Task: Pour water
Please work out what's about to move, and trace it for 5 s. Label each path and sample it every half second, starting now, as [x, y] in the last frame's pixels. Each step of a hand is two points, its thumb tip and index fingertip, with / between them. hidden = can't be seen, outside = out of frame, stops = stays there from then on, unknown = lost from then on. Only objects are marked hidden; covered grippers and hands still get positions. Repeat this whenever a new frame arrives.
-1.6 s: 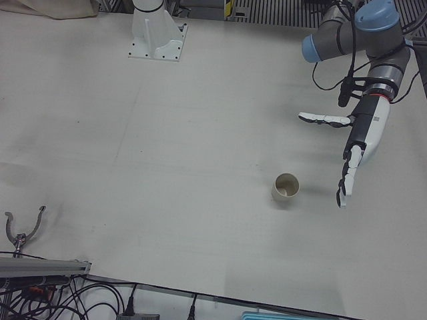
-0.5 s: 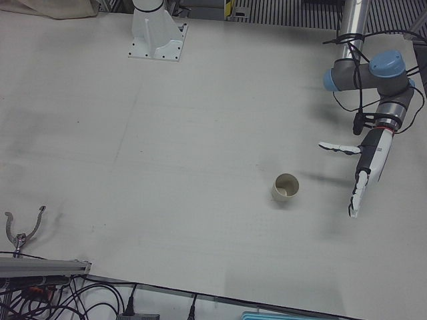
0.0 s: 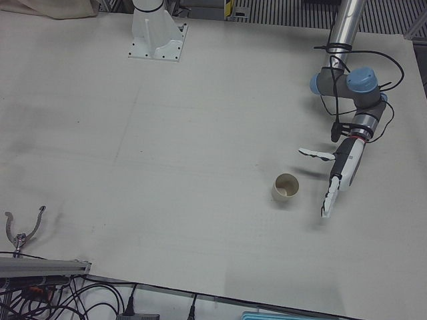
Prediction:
beige cup: [285, 187] [285, 187] [285, 187] [285, 187] [285, 187] [284, 187] [284, 186] [281, 185] [278, 184] [275, 182] [271, 178]
right robot hand: [300, 151]/[326, 215] [292, 155]/[316, 220] [285, 160]/[306, 225] [278, 165]/[296, 230] [276, 165]/[287, 223] [274, 165]/[279, 215] [271, 166]/[271, 208] [268, 170]/[268, 202] [265, 174]/[264, 195] [261, 175]/[260, 189] [256, 171]/[256, 185]

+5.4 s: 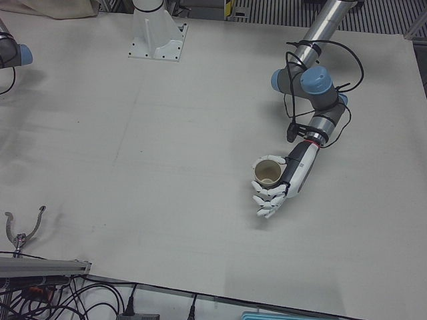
beige cup: [268, 175] [268, 174] [267, 174] [266, 175] [266, 175] [266, 175] [266, 175] [265, 175] [262, 175] [259, 175] [215, 165]
right robot hand: [253, 167]/[252, 182] [253, 167]/[252, 181] [252, 167]/[252, 182] [252, 167]/[251, 182] [252, 167]/[251, 182] [252, 167]/[252, 182] [251, 167]/[251, 182] [250, 167]/[250, 182] [247, 167]/[247, 183] [244, 167]/[244, 183] [203, 156]/[199, 171]

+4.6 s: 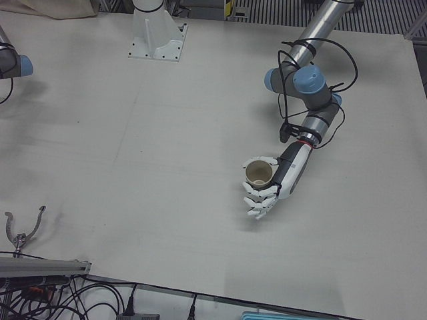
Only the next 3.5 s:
beige cup: [259, 175] [204, 162] [149, 149] [99, 119] [75, 102] stops
right robot hand: [244, 167]/[244, 183] [192, 153]/[188, 168] [140, 139]/[132, 152] [92, 109]/[81, 122] [70, 92]/[58, 106] stops

